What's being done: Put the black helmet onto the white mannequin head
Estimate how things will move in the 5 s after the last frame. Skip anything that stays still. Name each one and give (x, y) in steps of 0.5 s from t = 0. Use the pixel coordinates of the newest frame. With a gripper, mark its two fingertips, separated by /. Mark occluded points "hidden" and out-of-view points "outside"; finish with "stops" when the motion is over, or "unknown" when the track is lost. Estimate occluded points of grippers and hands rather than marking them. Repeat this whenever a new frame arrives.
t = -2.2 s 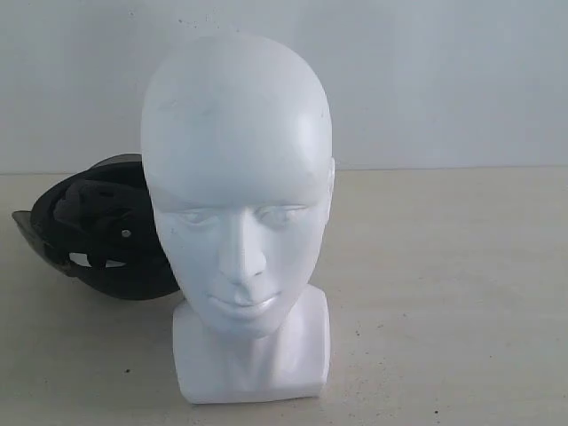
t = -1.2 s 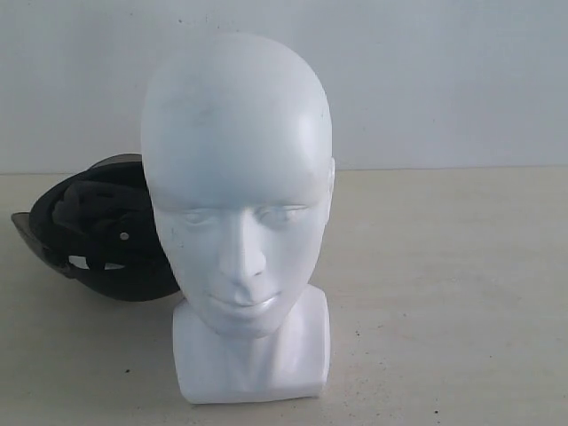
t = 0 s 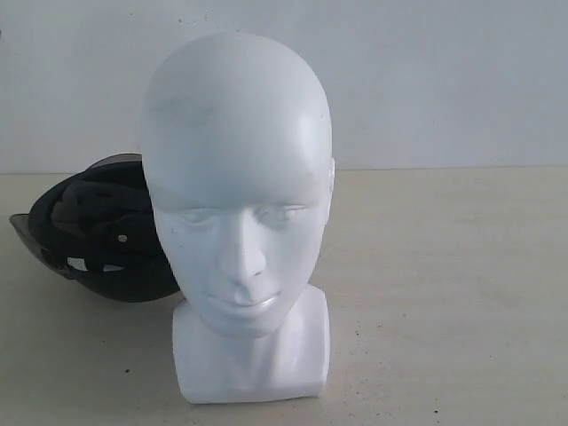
black helmet with tinted visor: (108, 228) (109, 227) (109, 227) (110, 227) (111, 228) (104, 223) (81, 212) (50, 199) (23, 139) (6, 62) (0, 12)
black robot gripper: outside (14, 133)/(25, 174) (21, 167)/(28, 209) (41, 203)/(41, 249) (70, 224)/(63, 272) (75, 231)/(66, 271) (62, 231)/(55, 255) (30, 213)/(25, 232) outside outside outside

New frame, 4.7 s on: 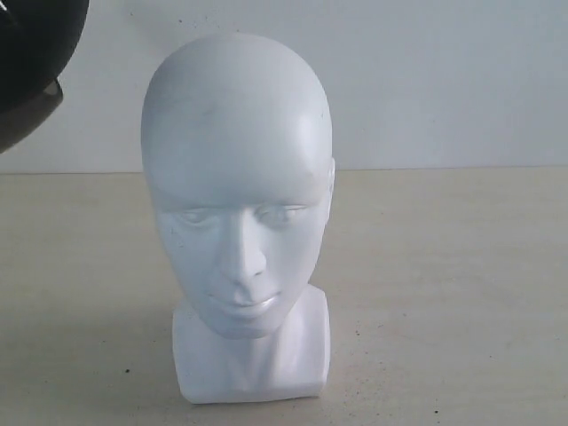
black helmet with tinted visor: (0, 31) (0, 0) hidden hidden hidden hidden hidden hidden hidden hidden hidden

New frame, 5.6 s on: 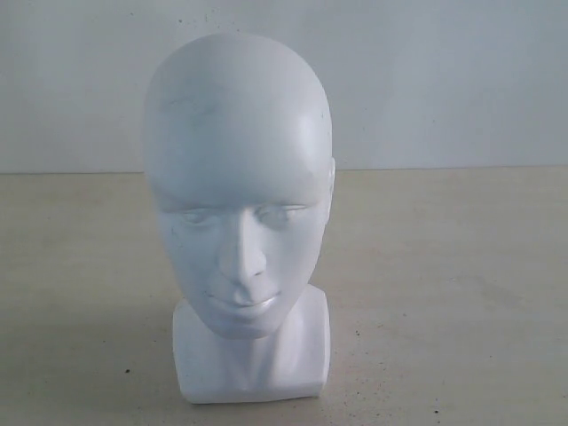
black helmet with tinted visor: hidden hidden hidden hidden hidden (297, 0) (294, 0) (286, 25) (274, 38) (257, 43) (251, 51)
black robot gripper: outside outside outside outside outside outside outside (129, 0)/(138, 0) (119, 0)/(128, 0) (106, 0)/(115, 0) (105, 0)/(114, 0)

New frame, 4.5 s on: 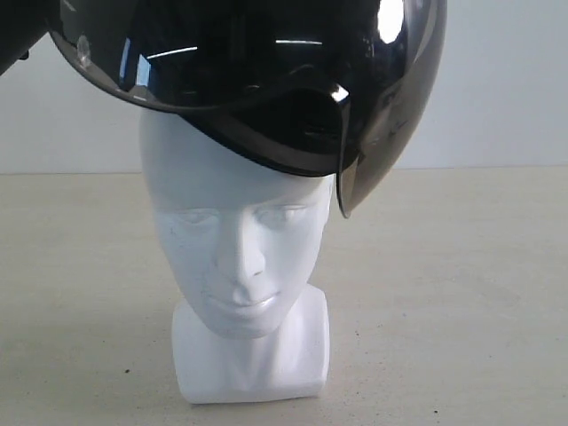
black helmet with tinted visor: (257, 43) (251, 51) (254, 66) (247, 68) (241, 70) (242, 81) (241, 90) (239, 94) (238, 100) (239, 108) (240, 115)
black robot gripper: (106, 0)/(115, 0) (105, 0)/(114, 0) (108, 0)/(117, 0) (107, 0)/(116, 0) (106, 0)/(114, 0) (109, 0)/(116, 0) (110, 0)/(115, 2) (109, 0)/(113, 9) (109, 10)/(112, 24) (110, 27)/(111, 42) (113, 39)/(113, 55)

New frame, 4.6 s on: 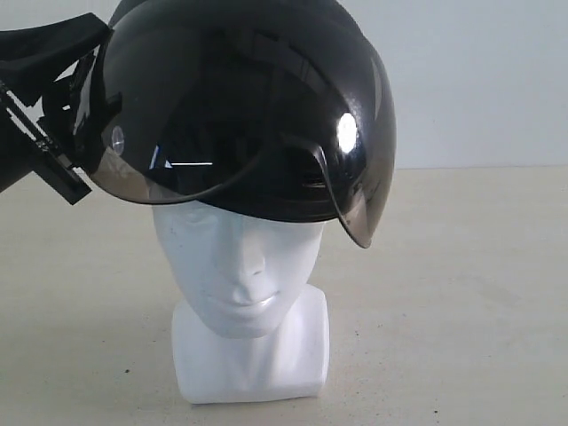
black helmet with tinted visor: (240, 109) (240, 117) (241, 124) (241, 128) (239, 127) (236, 126) (234, 125) (244, 124) (253, 123) (253, 118) (249, 114)
black robot gripper: (110, 30)/(111, 46) (114, 42)/(114, 58) (118, 53)/(117, 69) (116, 82)/(115, 98) (107, 135)/(106, 153) (101, 167)/(99, 186) (99, 164)/(98, 183) (103, 142)/(103, 163) (107, 120)/(107, 143) (113, 142)/(109, 159) (114, 164)/(110, 181)

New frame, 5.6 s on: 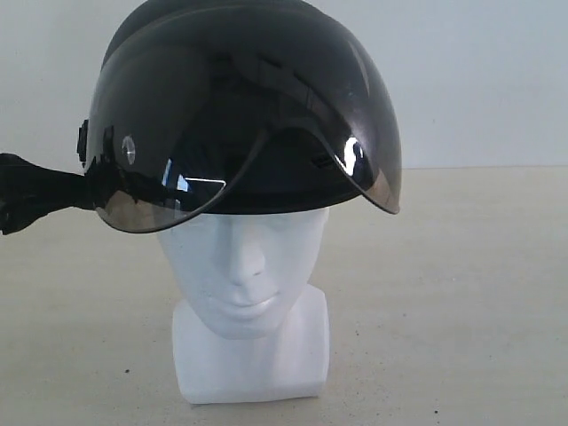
black robot gripper: (114, 184)/(109, 202) (103, 178)/(103, 208) (98, 166)/(94, 178) outside outside outside outside outside outside outside outside

